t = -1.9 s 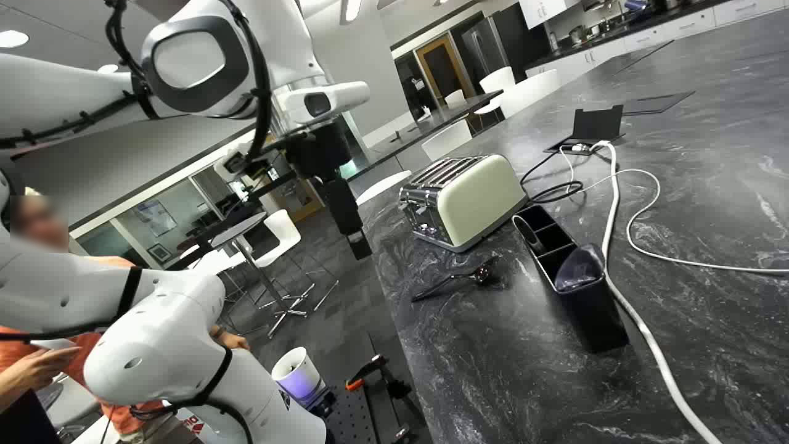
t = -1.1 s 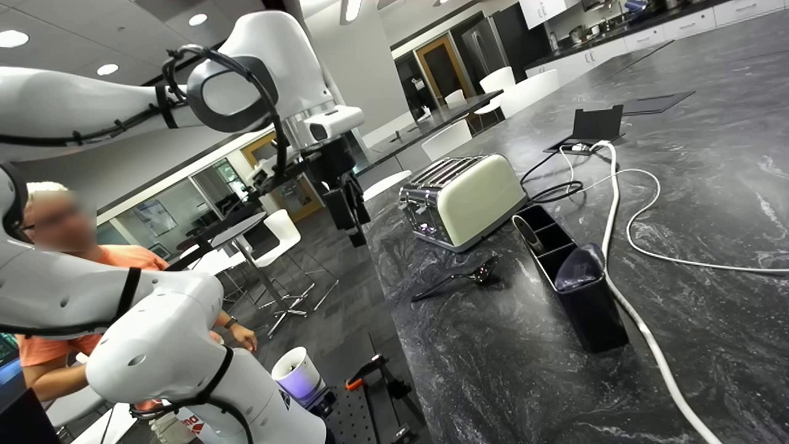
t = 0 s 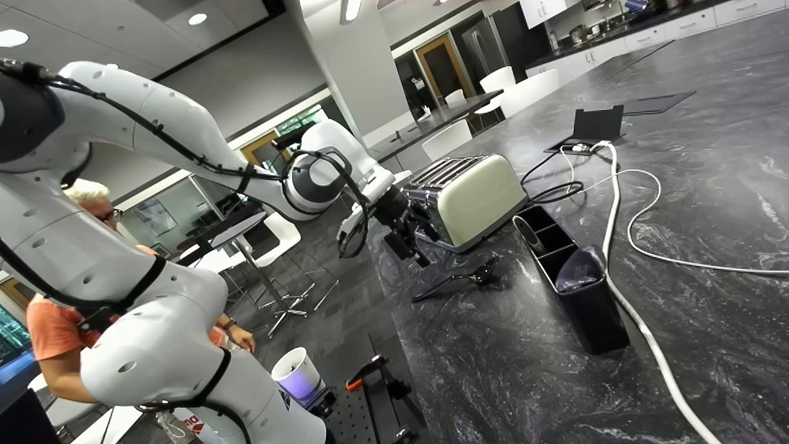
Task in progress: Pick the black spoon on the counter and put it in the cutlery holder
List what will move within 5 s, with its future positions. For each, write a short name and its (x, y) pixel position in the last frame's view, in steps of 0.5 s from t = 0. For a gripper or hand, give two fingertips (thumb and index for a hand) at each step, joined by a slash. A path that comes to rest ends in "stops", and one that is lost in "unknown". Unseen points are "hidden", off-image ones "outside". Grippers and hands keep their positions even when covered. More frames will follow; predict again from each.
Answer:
black serving spoon: (456, 279) (456, 279) (456, 279) (458, 277) (459, 275) (457, 247) (435, 184) (398, 145) (407, 159) (412, 164) (407, 171)
human hand on the left: outside outside (138, 406)/(148, 413) outside outside (81, 331)/(101, 338) (80, 333)/(100, 338) (99, 338)/(113, 344) outside outside outside
gripper: (428, 262)/(437, 239) (437, 279)/(445, 256) (442, 286)/(448, 265) (449, 288)/(452, 274) (453, 283)/(454, 278) (450, 259)/(452, 253) (437, 196)/(436, 192) (393, 157)/(392, 158) (406, 165)/(402, 168) (413, 173)/(408, 175) (397, 182)/(397, 184)

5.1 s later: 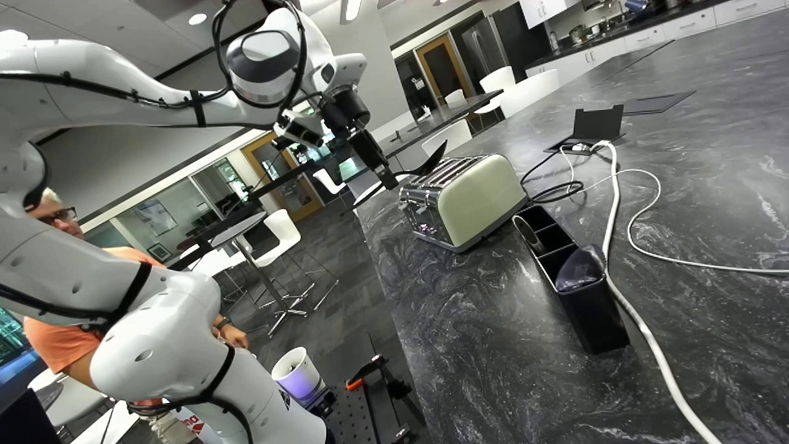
black serving spoon: (404, 174) (418, 160) (434, 147) (449, 129) (465, 103) (496, 100) (516, 135) (515, 149) (515, 158) (522, 176) (556, 224)
human hand on the left: outside outside outside outside (148, 403)/(161, 412) (158, 410)/(173, 419) (146, 410)/(163, 415) (151, 414)/(169, 417) (155, 416)/(174, 420) (158, 416)/(176, 420) (152, 412)/(171, 416)
human hand on the right: (234, 344)/(247, 349) (229, 331)/(243, 341) (228, 329)/(242, 340) (229, 338)/(242, 345) (226, 339)/(237, 345) (224, 338)/(235, 344) outside (223, 335)/(234, 341) (222, 335)/(231, 342) (221, 335)/(231, 342) outside
gripper: (394, 185)/(395, 186) (403, 179)/(408, 178) (428, 161)/(435, 157) (440, 156)/(447, 151) (464, 124)/(470, 118) (510, 119)/(514, 115) (519, 158)/(522, 154) (519, 170)/(523, 164) (521, 179)/(524, 173) (519, 191)/(523, 185) (515, 198)/(524, 185)

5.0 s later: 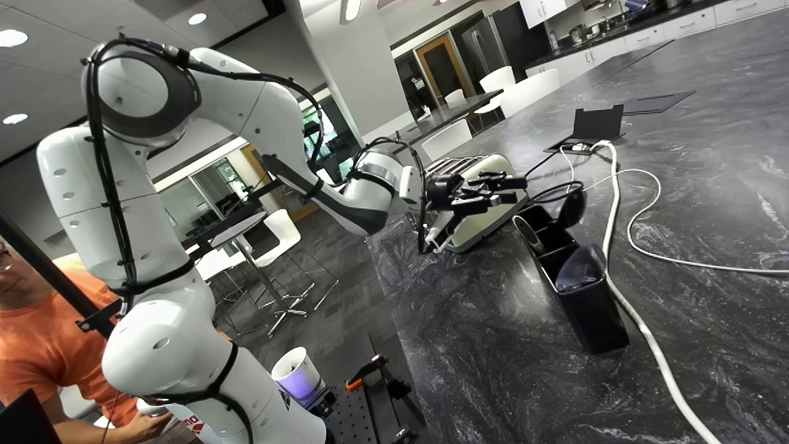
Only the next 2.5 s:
human hand on the left: (152, 412)/(171, 416) (124, 397)/(143, 404) (104, 386)/(121, 397) (101, 383)/(118, 396) (105, 385)/(121, 395) (108, 386)/(123, 395)
gripper: (515, 198)/(524, 185) (497, 194)/(519, 170) (485, 151)/(507, 130) (475, 149)/(493, 140) (451, 139)/(464, 149) (440, 128)/(453, 142)

